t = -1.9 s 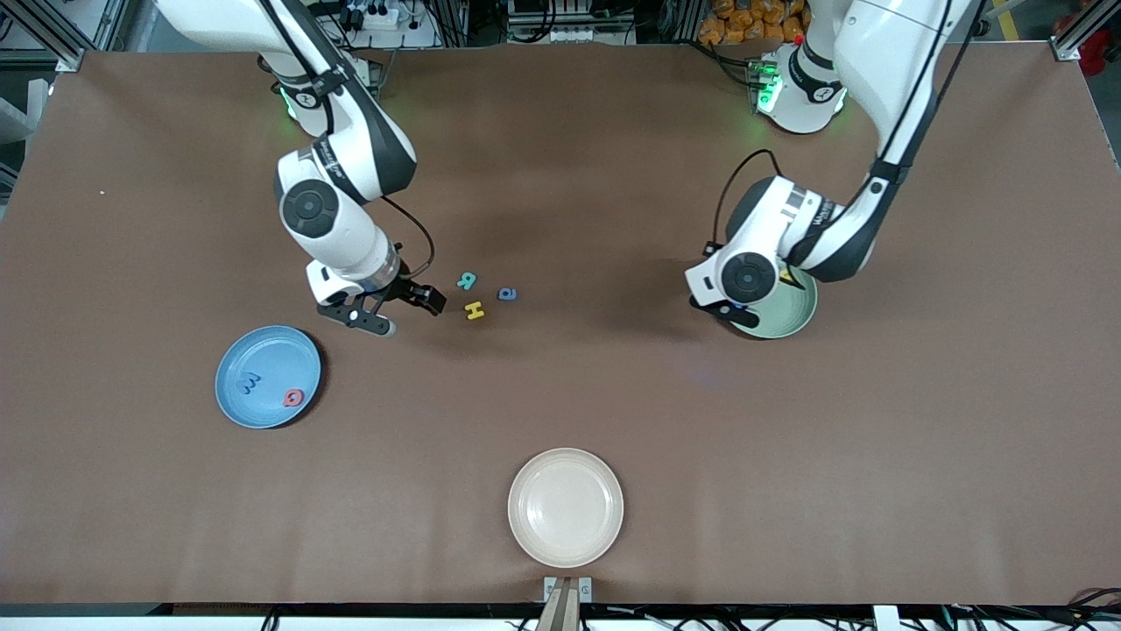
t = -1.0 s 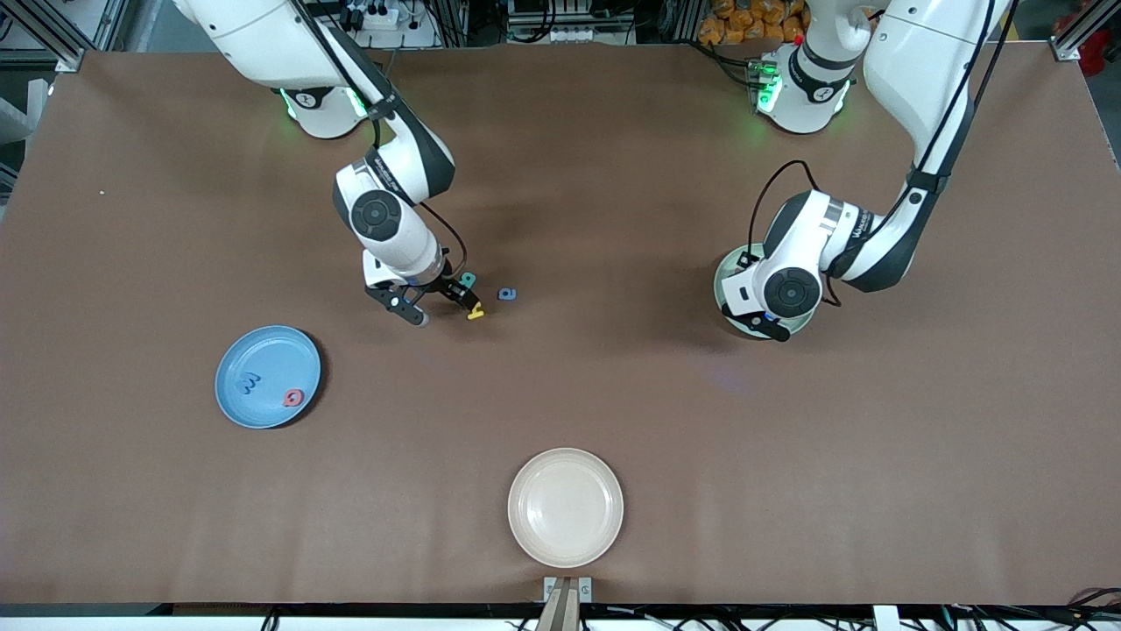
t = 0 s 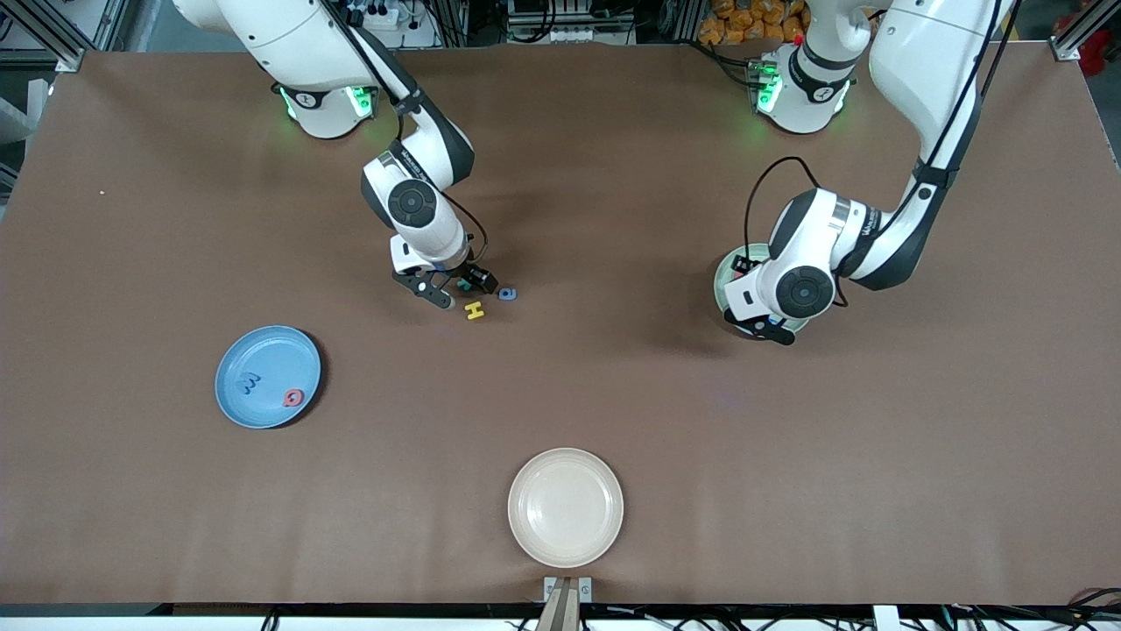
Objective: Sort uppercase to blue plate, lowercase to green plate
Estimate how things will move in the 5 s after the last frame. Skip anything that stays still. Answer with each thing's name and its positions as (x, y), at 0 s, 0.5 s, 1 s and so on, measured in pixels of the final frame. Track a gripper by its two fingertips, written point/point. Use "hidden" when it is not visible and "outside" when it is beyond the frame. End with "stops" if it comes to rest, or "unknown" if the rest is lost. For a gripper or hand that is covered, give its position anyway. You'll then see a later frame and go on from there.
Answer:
teal letter R: (466, 280) (466, 281) (466, 287) (420, 314) (382, 337) hidden hidden (268, 347) (268, 347) hidden hidden
robot's left gripper: (747, 268)/(786, 282) (711, 276)/(752, 283) (681, 290)/(723, 291) (655, 297)/(697, 295) (601, 307)/(642, 300) (553, 316)/(593, 306) (532, 319)/(570, 310) (497, 323)/(537, 314) (491, 334)/(523, 315) (499, 341)/(518, 310) (507, 337)/(518, 303)
robot's right gripper: (451, 267)/(486, 288) (455, 272)/(485, 289) (466, 280)/(477, 286) (447, 301)/(458, 307) (358, 338)/(371, 344) (276, 343)/(289, 349) (253, 340)/(279, 351) (255, 339)/(300, 356) (276, 341)/(322, 357) (291, 342)/(337, 359) (287, 342)/(333, 360)

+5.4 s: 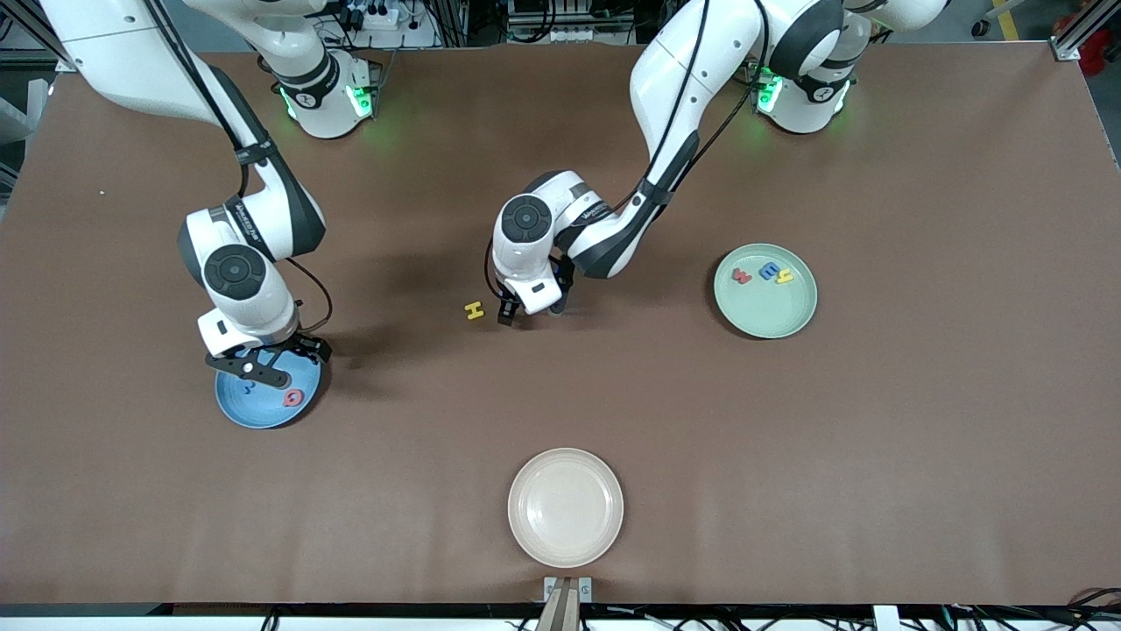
robot's left gripper: (508, 317)/(517, 282) (510, 310)/(518, 277) (504, 303)/(511, 273) (505, 298)/(509, 280) (506, 296)/(509, 284) (507, 297)/(510, 285) (516, 294)/(520, 282) (539, 296)/(545, 285) (585, 284)/(594, 274) (656, 280)/(666, 271) (734, 279)/(746, 272)
robot's right gripper: (268, 345)/(315, 360) (265, 352)/(312, 366) (262, 356)/(309, 371) (261, 358)/(309, 373) (262, 358)/(310, 373) (267, 359)/(315, 373) (306, 351)/(353, 364) (301, 359)/(347, 373) (285, 366)/(332, 380) (395, 356)/(440, 363) (470, 326)/(514, 320)

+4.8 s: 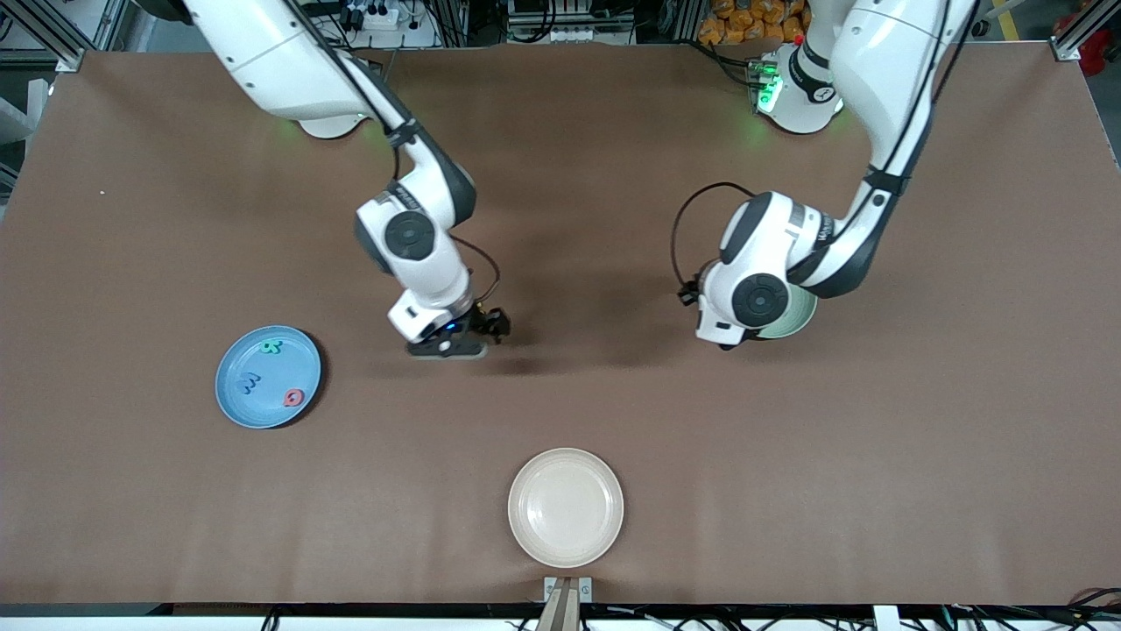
robot's left gripper: (700, 279)/(711, 272) (767, 289)/(779, 283) (765, 303)/(778, 298) (756, 304)/(775, 296) (754, 311)/(788, 297) (796, 329)/(845, 320) (850, 336)/(904, 332) (927, 318)/(987, 315) (943, 315)/(1005, 311) (967, 309)/(1035, 305) (957, 309)/(1027, 307)
robot's right gripper: (452, 339)/(497, 338) (468, 318)/(511, 310) (465, 318)/(507, 309) (456, 317)/(499, 309) (453, 314)/(496, 306) (452, 313)/(495, 305) (457, 313)/(492, 306) (470, 312)/(486, 309) (447, 331)/(464, 329) (345, 366)/(362, 368) (271, 371)/(289, 375)

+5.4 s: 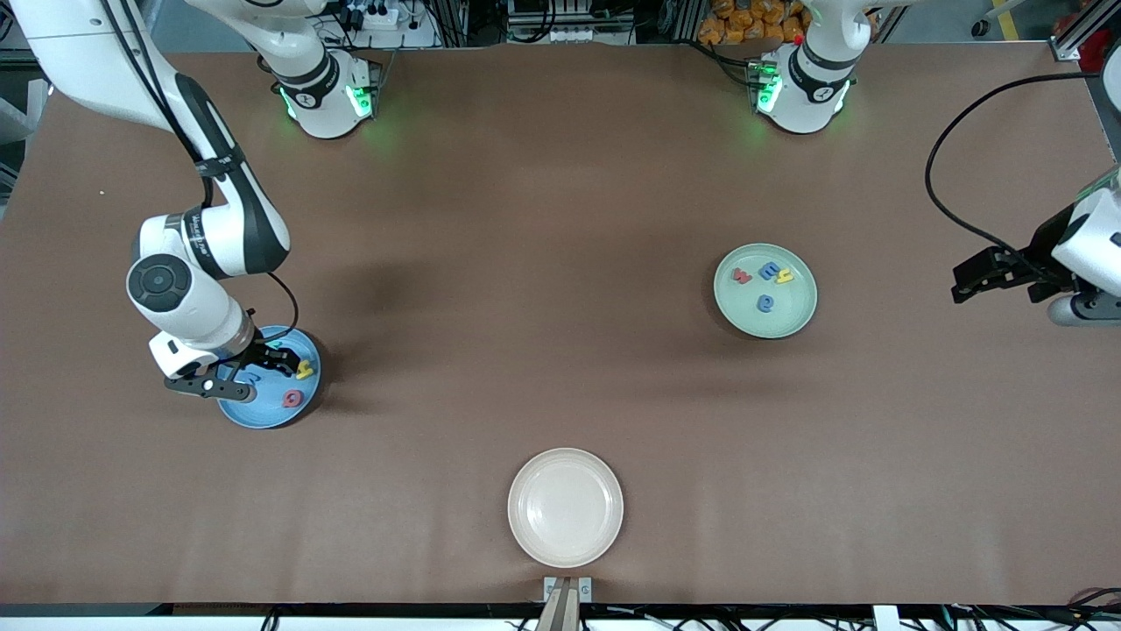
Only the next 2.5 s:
robot's left gripper: (958, 297)/(1029, 295) (983, 273)/(1056, 270) (987, 258)/(1062, 256) stops
robot's right gripper: (245, 365)/(287, 371) (248, 327)/(300, 329) (233, 306)/(288, 306) (142, 287)/(209, 285) (94, 230)/(168, 225) (65, 227)/(142, 221)

